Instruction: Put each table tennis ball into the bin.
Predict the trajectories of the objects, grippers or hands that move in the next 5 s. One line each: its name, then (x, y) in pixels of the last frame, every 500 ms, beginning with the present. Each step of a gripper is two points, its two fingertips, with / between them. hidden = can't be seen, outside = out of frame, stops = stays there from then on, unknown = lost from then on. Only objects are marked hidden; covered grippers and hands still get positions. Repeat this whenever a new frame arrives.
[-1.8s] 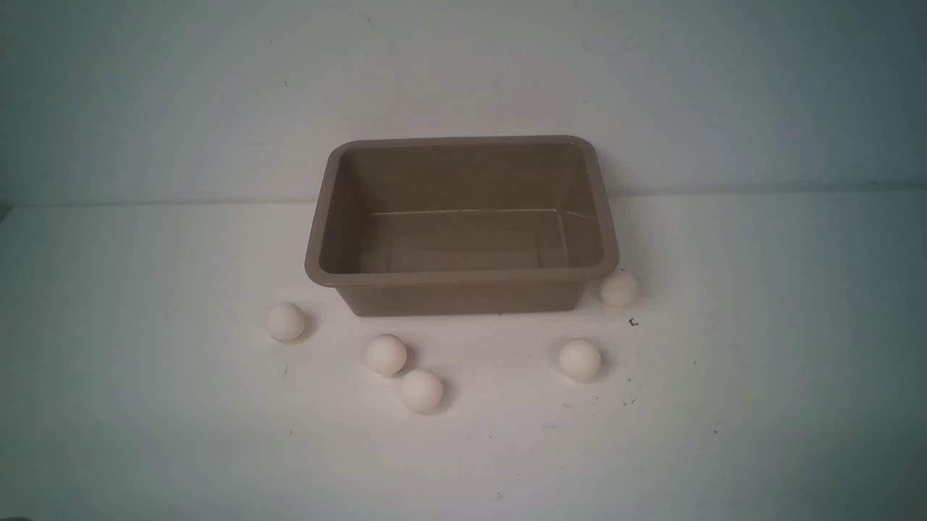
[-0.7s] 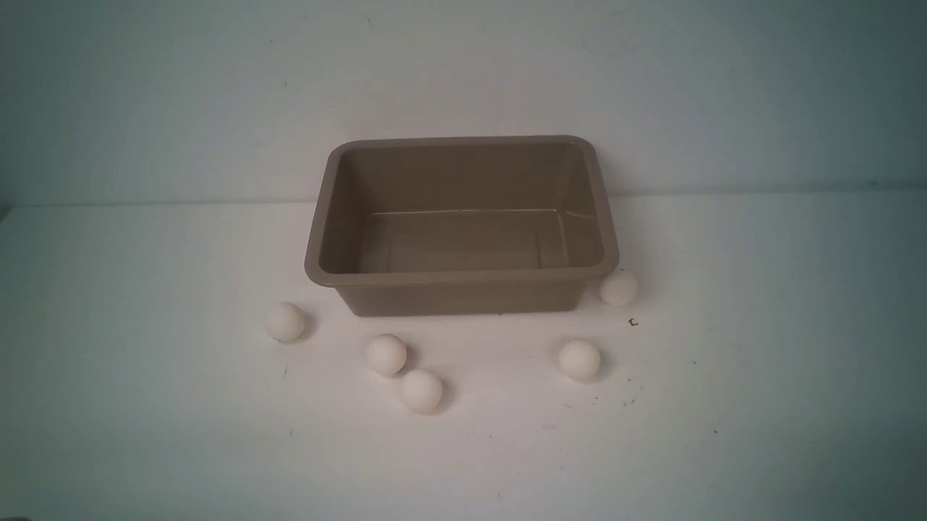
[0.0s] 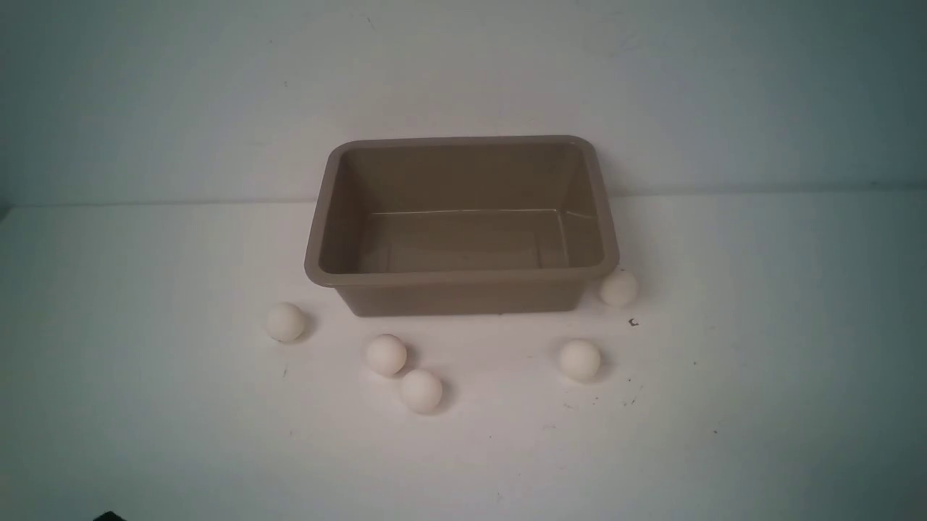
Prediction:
robot's left gripper: outside (22, 418)/(22, 418) (98, 320)/(98, 320) (165, 334)/(166, 334) (169, 336)/(169, 336) (170, 339)/(170, 339) stops
robot's right gripper: outside outside (920, 301)/(921, 301) (699, 250)/(700, 249) (662, 271)/(679, 244) (646, 312)/(669, 273) (631, 308)/(658, 271) (607, 289)/(633, 254) (607, 312)/(632, 277) (610, 299)/(629, 277) (652, 283)/(673, 259)

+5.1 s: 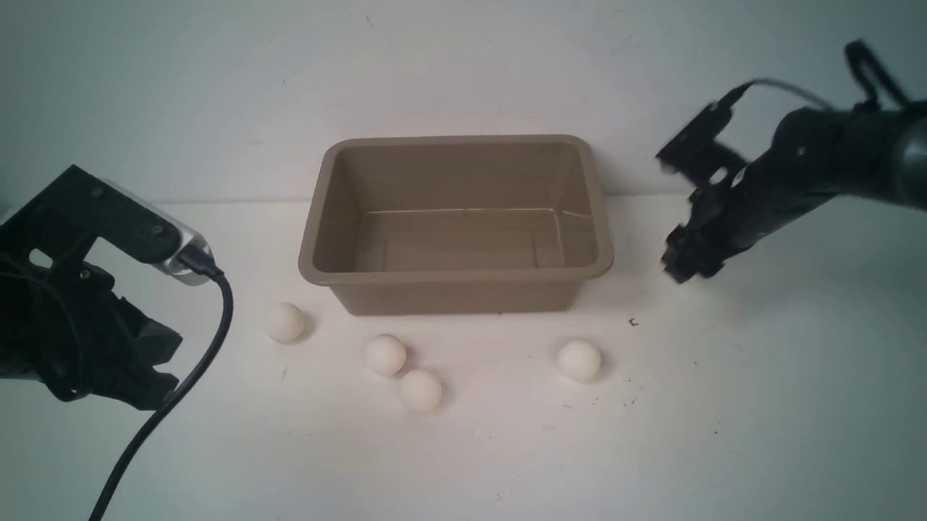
white table tennis ball: hidden hidden (466, 266) (439, 263) (407, 255) (394, 251) stops
white table tennis ball: (579, 359) (579, 359) (579, 359) (579, 359) (579, 359) (579, 359) (579, 359) (579, 359) (579, 359) (559, 353) (538, 303)
robot's left gripper: (171, 345)/(171, 345) (173, 347)/(173, 347) (174, 355)/(174, 355) (174, 362)/(175, 362) stops
robot's right gripper: (669, 262)/(692, 238) (509, 179)/(534, 151) (495, 200)/(533, 168) (561, 176)/(595, 145) (593, 321)/(629, 296) (569, 352)/(607, 336) (563, 356)/(601, 340) (558, 347)/(596, 331) (554, 364)/(589, 350) (526, 360)/(558, 342) (501, 204)/(535, 185)

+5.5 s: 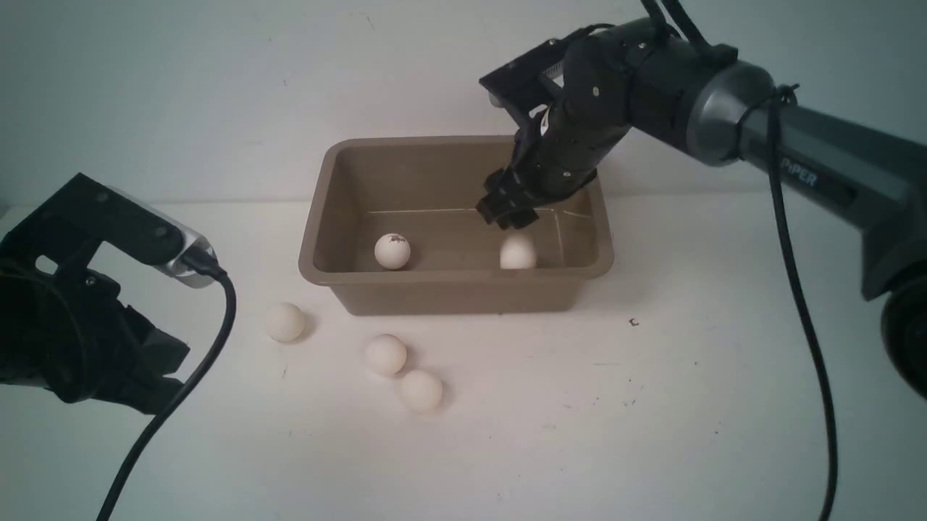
white table tennis ball: (517, 253) (506, 228) (497, 212) (494, 211) (503, 212) stops
white table tennis ball: (285, 321) (285, 321) (285, 321) (285, 321) (285, 321) hidden hidden (374, 178) (425, 238) (469, 253) (493, 238)
robot's left gripper: (179, 356)/(179, 357) (172, 261)/(198, 271) (231, 263)/(274, 271) (254, 303)/(294, 309) (271, 300)/(309, 307) (276, 319)/(306, 324) (223, 230)/(256, 234) (359, 174)/(389, 187) (373, 218)/(408, 241) (270, 288)/(320, 301) (347, 333)/(392, 341)
robot's right gripper: (497, 213)/(531, 191) (585, 150)/(627, 117) outside outside (887, 7)/outside (887, 7)/outside (904, 6)/outside (902, 7)/outside (895, 8)/outside (892, 8)/outside (883, 8)/outside

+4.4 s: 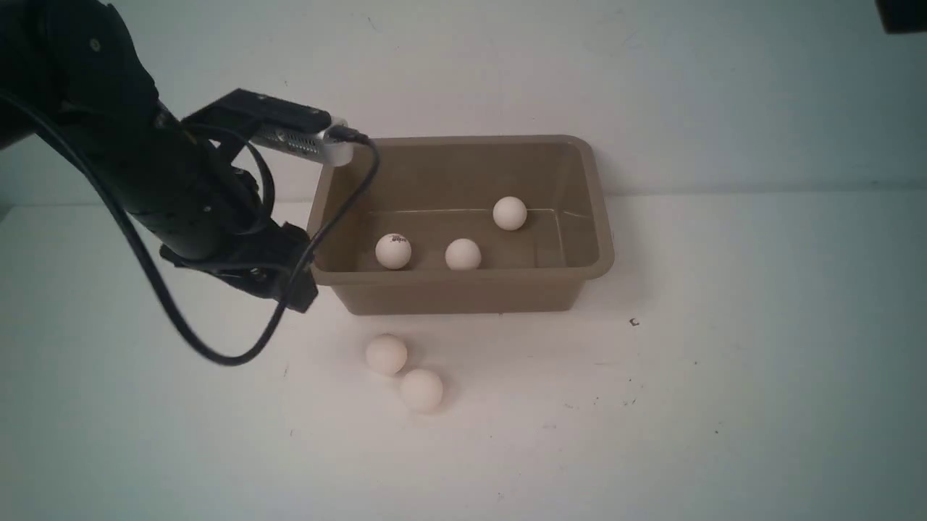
white table tennis ball: (463, 256) (492, 239) (493, 236) (493, 233) (490, 234) (486, 234) (484, 234) (484, 234) hidden hidden (484, 234)
white table tennis ball: (422, 391) (422, 391) (422, 391) (422, 391) (422, 391) (422, 391) (422, 391) (422, 391) hidden hidden (437, 233)
robot's left gripper: (261, 279)/(308, 298) (324, 324)/(369, 330) (406, 371)/(450, 382) (410, 379)/(452, 390) (409, 382)/(450, 395) (410, 377)/(450, 389) (410, 377)/(450, 390) (417, 390)/(451, 399) (462, 238)/(499, 250) (426, 218)/(456, 229) (418, 220)/(456, 237)
robot's right gripper: (894, 8)/outside (883, 8)/outside (879, 8)/outside (872, 8)/outside stops

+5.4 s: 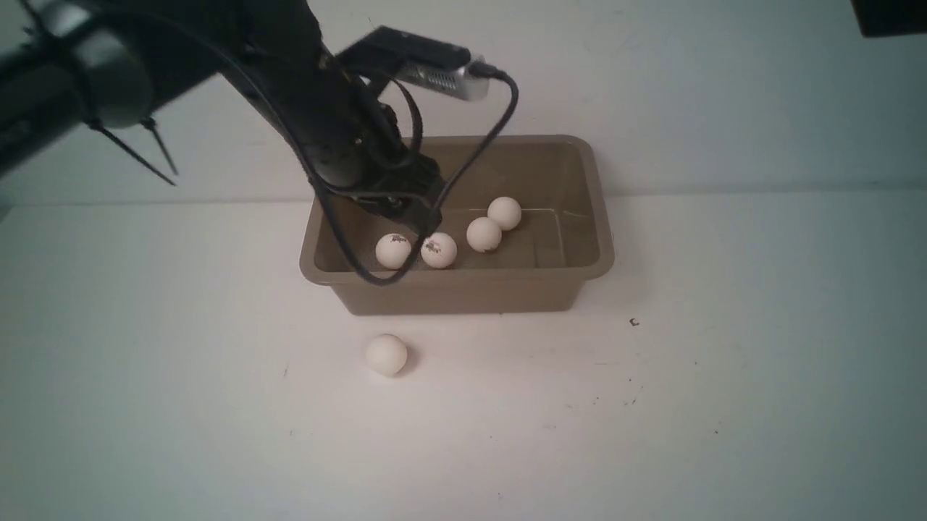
white table tennis ball: (439, 250) (443, 233) (450, 224) (452, 229) stops
white table tennis ball: (385, 355) hidden hidden hidden hidden hidden hidden (435, 255) (440, 257) (446, 262) (450, 265)
robot's left gripper: (385, 207)/(426, 224) (341, 313)/(377, 329) (365, 343)/(410, 362) (380, 337)/(423, 353) (413, 340)/(445, 353) (409, 137)/(444, 148) (433, 194)/(460, 207) (429, 184)/(463, 201) (367, 1)/(367, 1) (205, 129)/(205, 129) (163, 345)/(163, 345)
robot's right gripper: (871, 10)/outside (877, 10)/outside (878, 10)/outside (873, 10)/outside (873, 10)/outside (873, 10)/outside (874, 10)/outside (874, 10)/outside outside outside outside

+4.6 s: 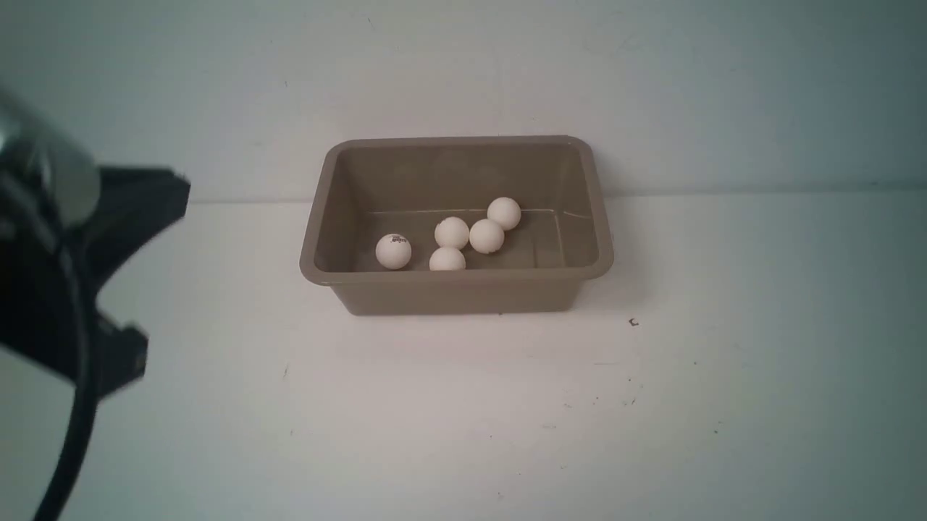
robot's left gripper: (184, 191)/(184, 191) (162, 382)/(162, 382) (150, 419)/(151, 419) (150, 419)/(151, 419) (139, 413)/(139, 413) (68, 480)/(68, 480) (81, 508)/(81, 508) (6, 455)/(6, 455) outside stops

